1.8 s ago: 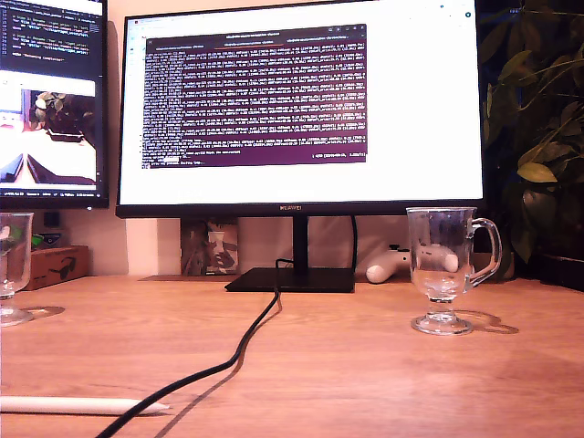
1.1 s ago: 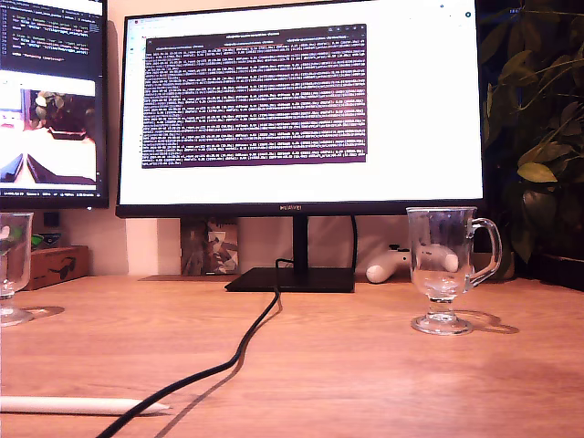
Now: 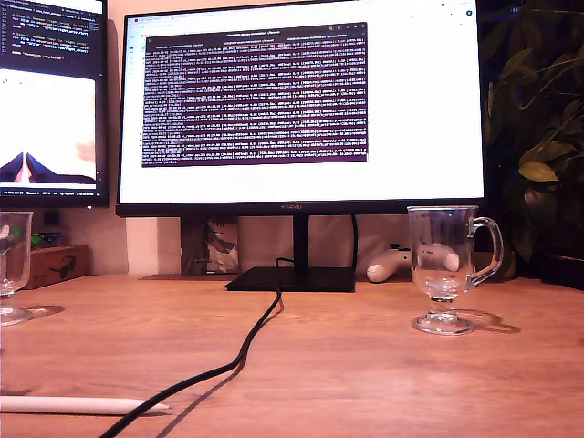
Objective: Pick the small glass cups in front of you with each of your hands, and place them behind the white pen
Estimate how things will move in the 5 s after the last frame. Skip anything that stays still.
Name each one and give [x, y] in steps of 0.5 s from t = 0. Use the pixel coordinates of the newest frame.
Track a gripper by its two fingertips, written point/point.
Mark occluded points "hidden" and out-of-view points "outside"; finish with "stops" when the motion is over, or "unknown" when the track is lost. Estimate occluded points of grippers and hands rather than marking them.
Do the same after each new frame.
clear glass cup with handle: [448, 266] [448, 266] [448, 266] [438, 263] [420, 254] [417, 251] [416, 249] [412, 245] [413, 245] [390, 257] [322, 253]
clear glass cup with handle: [5, 266] [5, 266] [5, 266] [5, 266] [5, 266] [5, 266] [5, 266] [5, 266] [5, 266] [4, 266] [28, 252]
right gripper: outside [517, 161]/[552, 168] [495, 213]/[521, 221] [467, 242]/[485, 248] [442, 235]/[453, 237] [439, 231]/[449, 234] [437, 230]/[447, 232] [433, 227]/[443, 229] [434, 228]/[443, 230] [410, 235]/[420, 237] [347, 222]/[359, 225]

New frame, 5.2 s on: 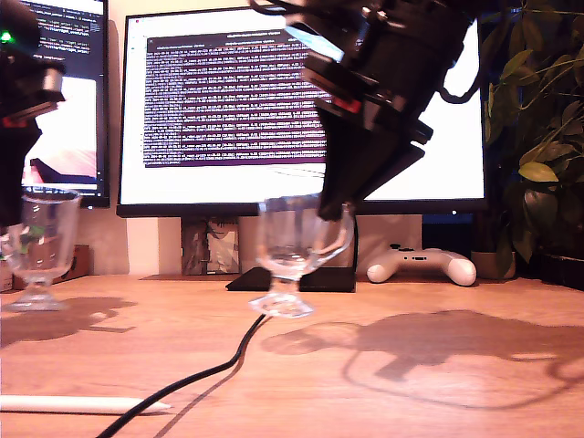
clear glass cup with handle: [296, 252] [235, 192] [179, 177] [158, 210] [148, 262] [150, 274] [156, 279] [156, 280] [131, 290] [120, 296] [121, 296]
clear glass cup with handle: [37, 246] [32, 214] [24, 217] [37, 220] [47, 220] [50, 220] [51, 220] [51, 220] [50, 223] [39, 230] [28, 234]
right gripper: [322, 217]/[334, 220] [267, 172]/[279, 176] [209, 155]/[223, 163] [188, 182]/[204, 188] [179, 235]/[195, 239] [180, 247]/[196, 252] [185, 251]/[201, 255] [185, 251]/[202, 255] [157, 243]/[177, 249] [160, 247]/[186, 253] [196, 235]/[224, 241]
left gripper: [7, 226]/[18, 223] [0, 189]/[8, 185] outside [0, 203]/[7, 199] [4, 205]/[15, 200] [7, 205]/[19, 199] [7, 204]/[19, 199] [7, 204]/[19, 199] [4, 206]/[15, 200] outside outside

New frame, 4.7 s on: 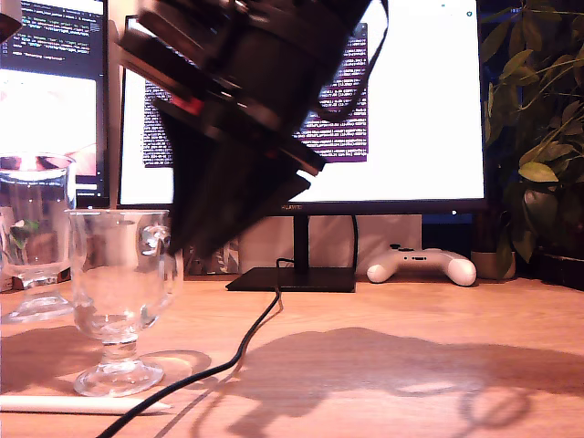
clear glass cup with handle: [32, 235] [25, 233] [20, 236] [24, 253] [23, 255] [16, 277] [15, 289] [17, 292] stops
right gripper: [171, 253]/[201, 257] [213, 222]/[240, 229] [247, 198]/[272, 207] [247, 198]/[272, 207] [246, 197]/[270, 206] [242, 193]/[267, 202] [239, 191]/[264, 199] [237, 190]/[262, 198] [264, 194]/[277, 199] [330, 164]/[334, 166] [408, 107]/[412, 109]

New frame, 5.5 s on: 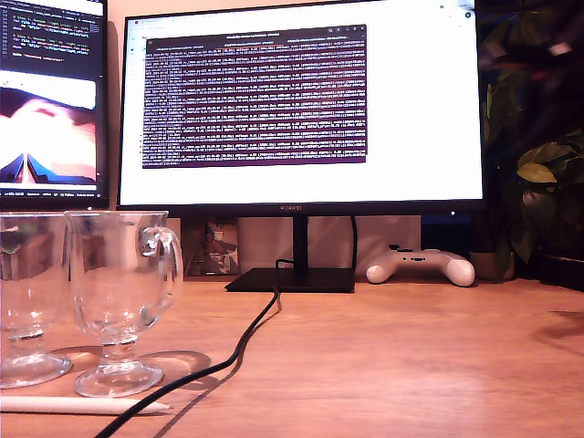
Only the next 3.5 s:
clear glass cup with handle: [121, 296] [121, 296] [121, 296] [121, 297] [124, 301] stops
clear glass cup with handle: [19, 294] [19, 294] [19, 294] [20, 296] [24, 299] stops

